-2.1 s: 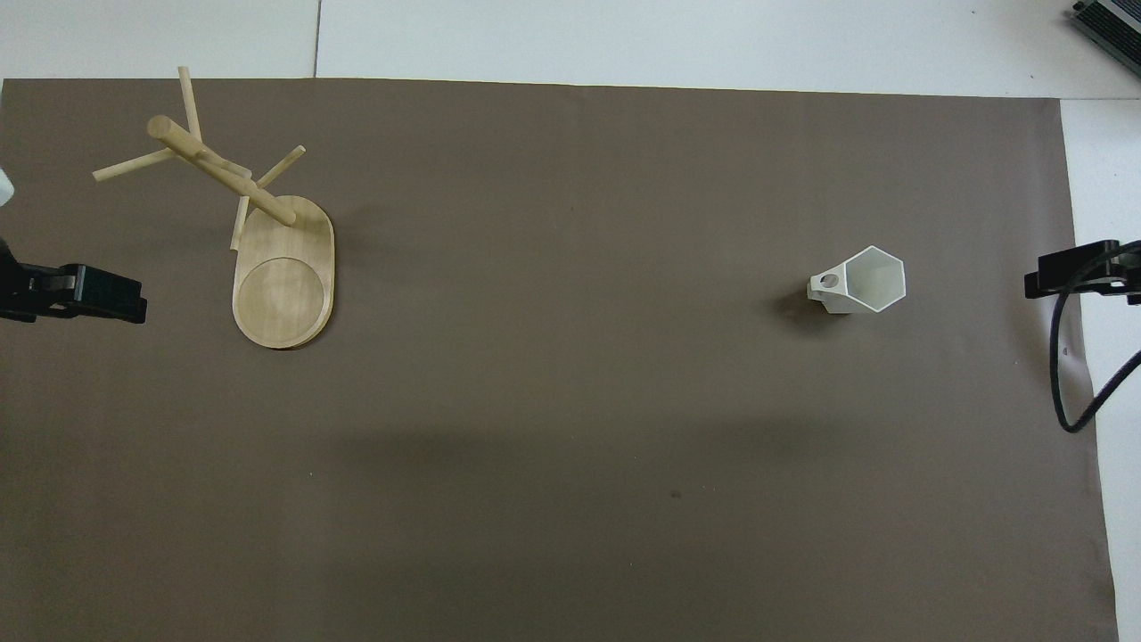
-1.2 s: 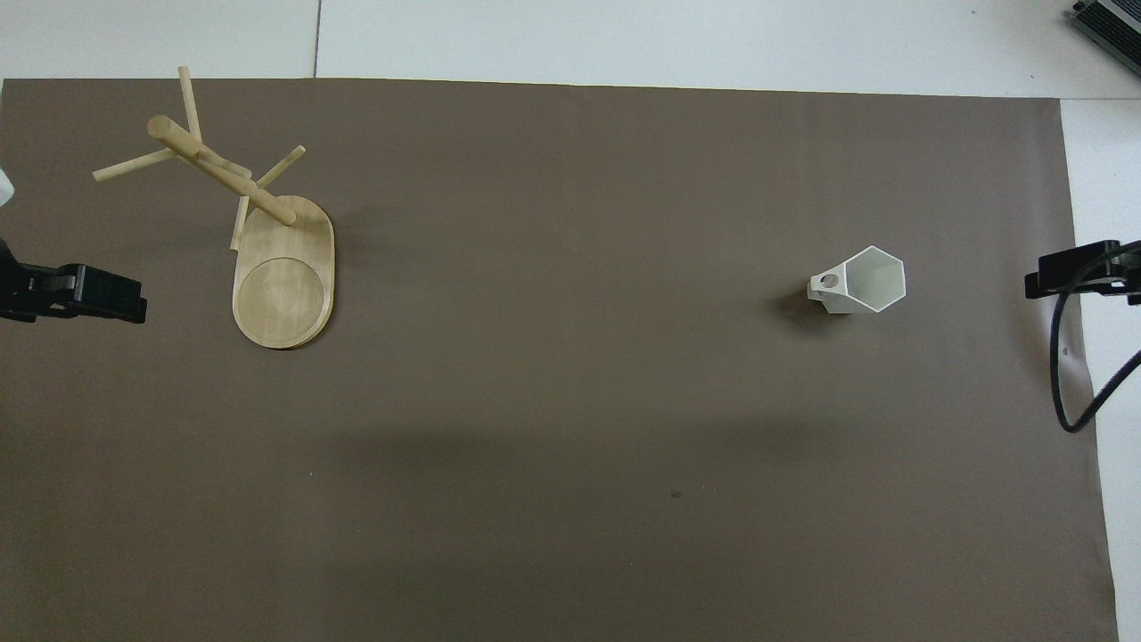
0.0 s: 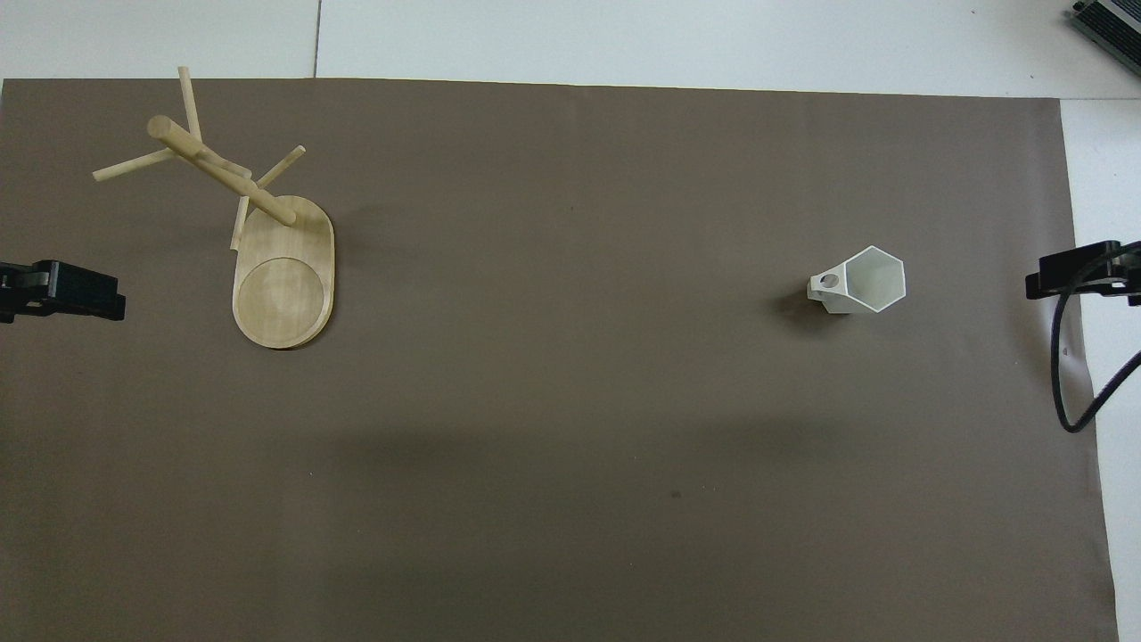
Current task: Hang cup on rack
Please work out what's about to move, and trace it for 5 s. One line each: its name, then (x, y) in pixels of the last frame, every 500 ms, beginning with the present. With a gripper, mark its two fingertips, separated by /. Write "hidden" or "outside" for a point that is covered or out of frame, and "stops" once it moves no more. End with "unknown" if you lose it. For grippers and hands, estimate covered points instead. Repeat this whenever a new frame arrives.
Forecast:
robot's right gripper: (1129, 294)/(1034, 287) (1116, 273)/(1024, 266) (1092, 258)/(1005, 252) (1038, 256)/(960, 250) (987, 258)/(917, 254) (965, 273)/(897, 269) (956, 281)/(889, 277) (948, 285)/(884, 281) (942, 288)/(883, 284) (923, 288)/(894, 286) (912, 287)/(901, 287)

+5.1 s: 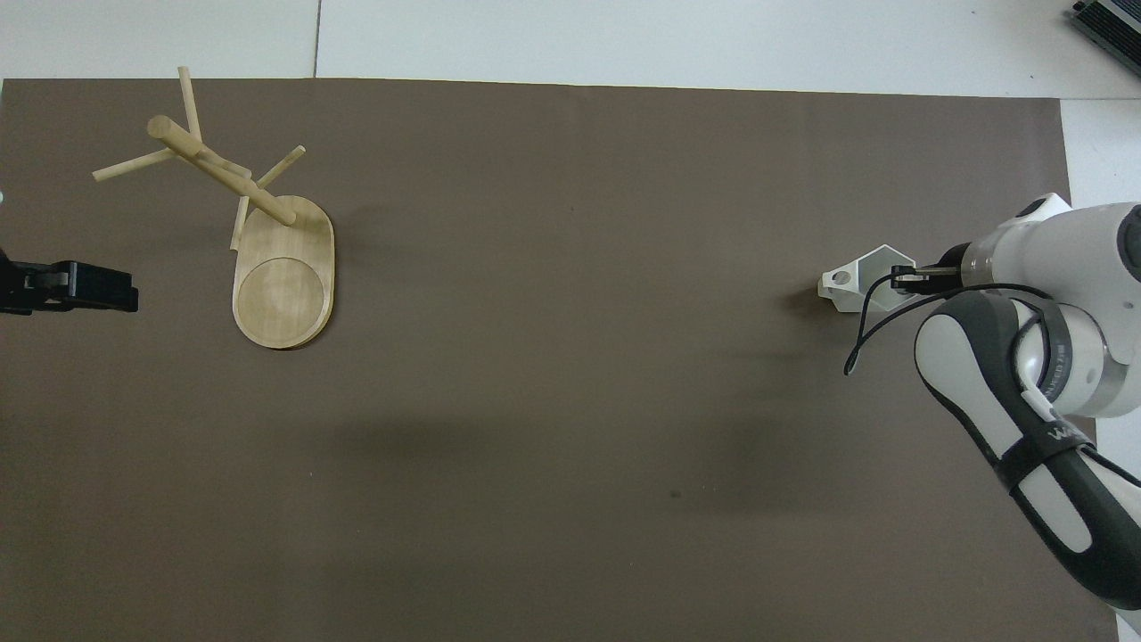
white hexagonal cup: (870, 280) (873, 277) (876, 270) (871, 261) (842, 253) (746, 259) (641, 278) (592, 274) (509, 259) (451, 246) (442, 254)
robot's left gripper: (144, 301)/(46, 305) (149, 296)/(52, 310) (157, 303)/(64, 327) (182, 311)/(99, 353) (223, 312)/(155, 371) (266, 328)/(207, 396) (318, 287)/(284, 370) (383, 241)/(370, 330) (429, 241)/(423, 331) (391, 209)/(396, 297) (391, 197)/(398, 286)
robot's right gripper: (910, 287)/(903, 286) (908, 285)/(905, 285) (917, 276)/(915, 276) (919, 269)/(916, 269) (878, 260)/(875, 260) (761, 274)/(758, 274) (691, 291)/(688, 290) (613, 292)/(611, 291) (540, 270)/(538, 269) (512, 273)/(510, 271) (502, 282)/(499, 281)

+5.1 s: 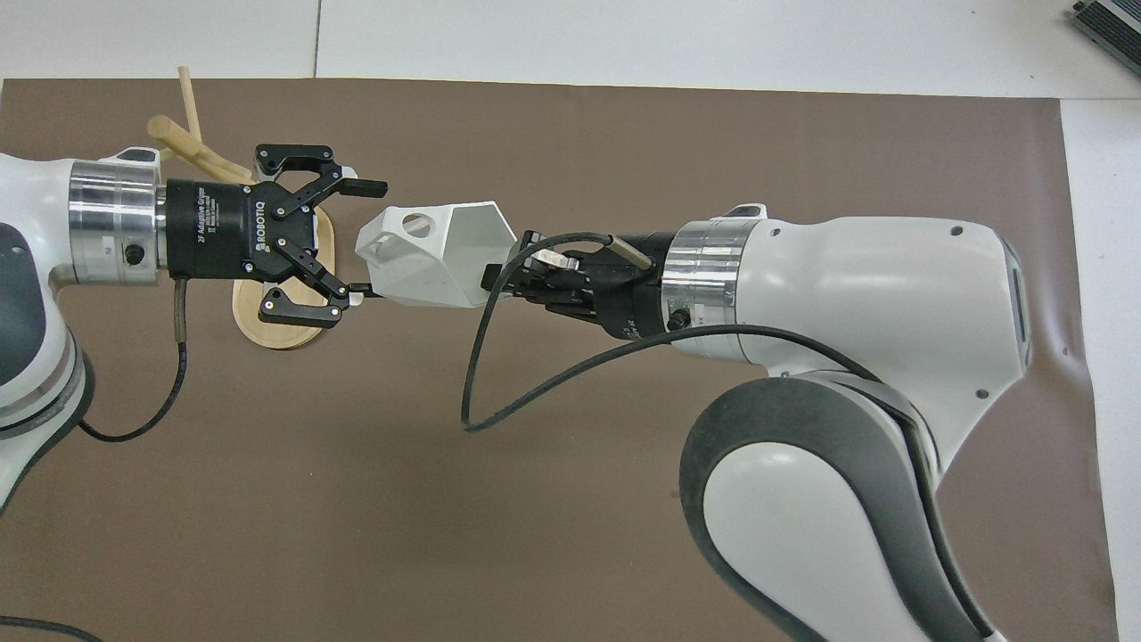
white hexagonal cup: (440, 255) (438, 258) (431, 262) (431, 263) (433, 262) (433, 262) (433, 260) (433, 260) (432, 257) (422, 249) (395, 238)
robot's left gripper: (393, 198)/(400, 287) (411, 215)/(413, 304) (418, 230)/(413, 320) (396, 215)/(397, 303) (398, 240)/(391, 328) (406, 244)/(397, 334) (405, 240)/(399, 331) (417, 237)/(413, 324) (417, 243)/(415, 309) (394, 232)/(396, 297) (359, 226)/(366, 287)
robot's right gripper: (503, 282)/(500, 280) (502, 283)/(500, 282) (497, 286)/(494, 284) (499, 285)/(496, 283) (499, 285)/(497, 284) (500, 285)/(497, 283) (500, 284)/(497, 282) (500, 284)/(497, 282) (500, 279)/(497, 278) (506, 280)/(490, 270) (537, 296)/(476, 256)

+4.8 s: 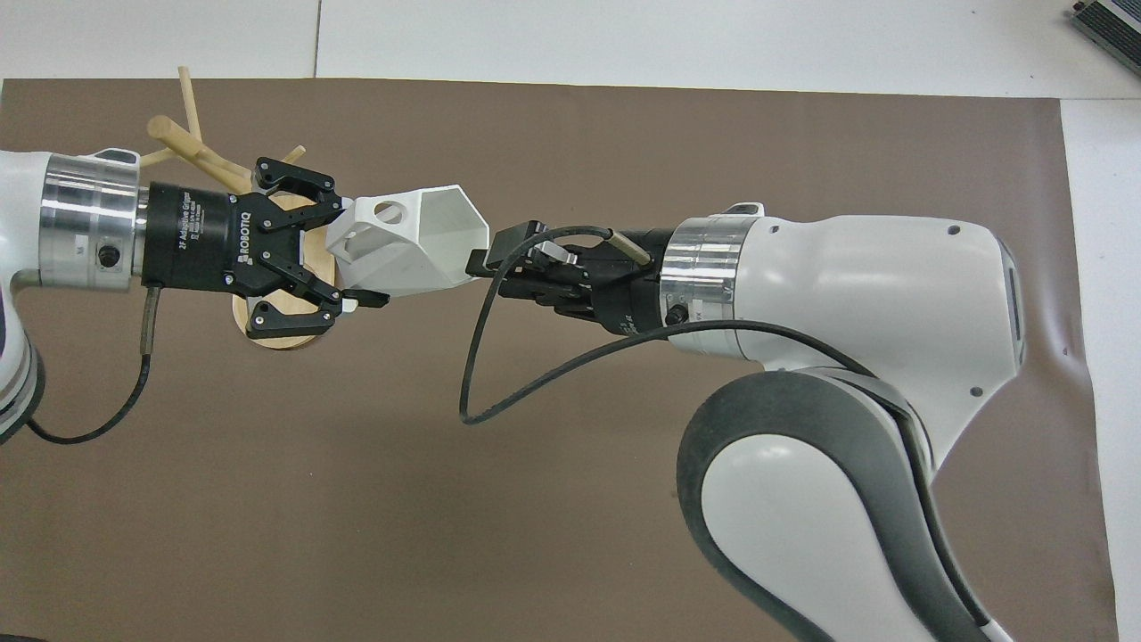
white hexagonal cup: (410, 241) (376, 236) (351, 252) (322, 256) (301, 232) (292, 212) (278, 200) (271, 198) (270, 196) stops
robot's left gripper: (375, 223)/(379, 288) (342, 232)/(352, 291) (316, 257)/(327, 312) (278, 248)/(297, 300) (265, 225)/(296, 271) (255, 218)/(294, 257) (248, 219)/(289, 255) (243, 219)/(286, 252) stops
robot's right gripper: (523, 290)/(479, 262) (538, 296)/(475, 256) (562, 289)/(493, 262) (605, 274)/(530, 262) (718, 237)/(648, 247) (819, 216)/(752, 243) (906, 212)/(847, 256) (1013, 207)/(954, 262) (1077, 220)/(1012, 279) (1118, 237)/(1038, 274) (1113, 268)/(1026, 268)

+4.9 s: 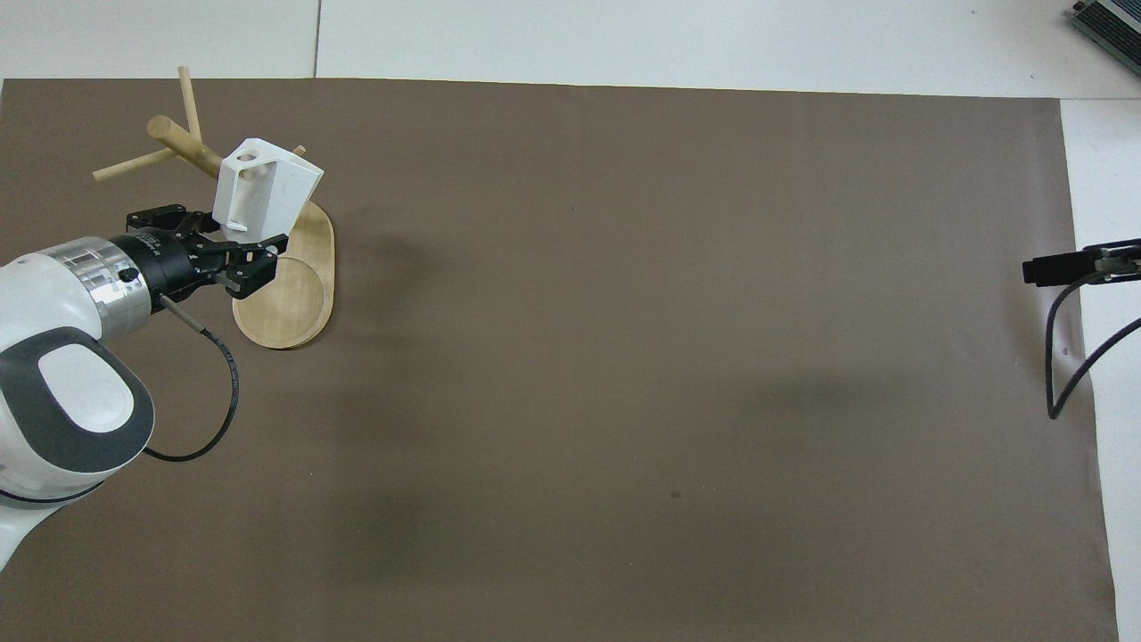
robot's left gripper: (241, 222)/(287, 244) (237, 222)/(283, 242) (213, 220)/(278, 248) (178, 234)/(240, 271) (131, 232)/(191, 287) (146, 227)/(166, 313) (190, 253)/(149, 333) (174, 296)/(92, 343) (150, 329)/(50, 345) (150, 334)/(50, 348) (173, 333)/(75, 339)
robot's right gripper: (1116, 266)/(1029, 269) (1104, 282)/(1016, 270) (1138, 284)/(1048, 266) outside/(1069, 255) outside/(1080, 231) outside/(1074, 234) outside/(1058, 248) outside/(1057, 248) (1137, 263)/(1045, 254) stops

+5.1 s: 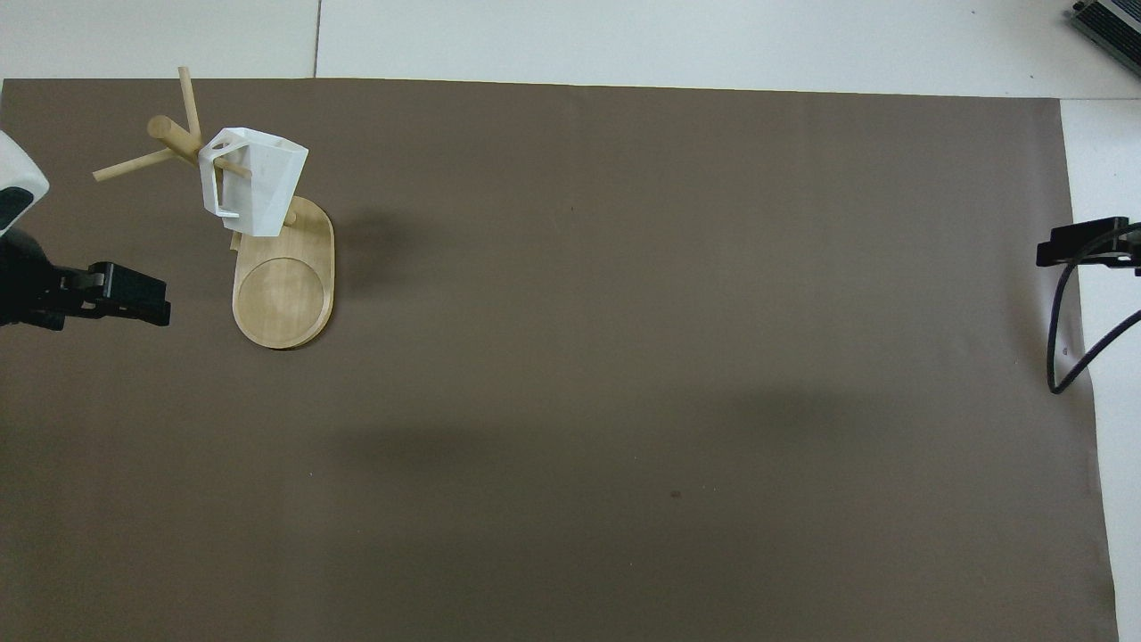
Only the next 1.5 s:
robot's left gripper: (176, 318)/(79, 323) (183, 295)/(86, 297) (191, 304)/(95, 306) (189, 312)/(92, 313)

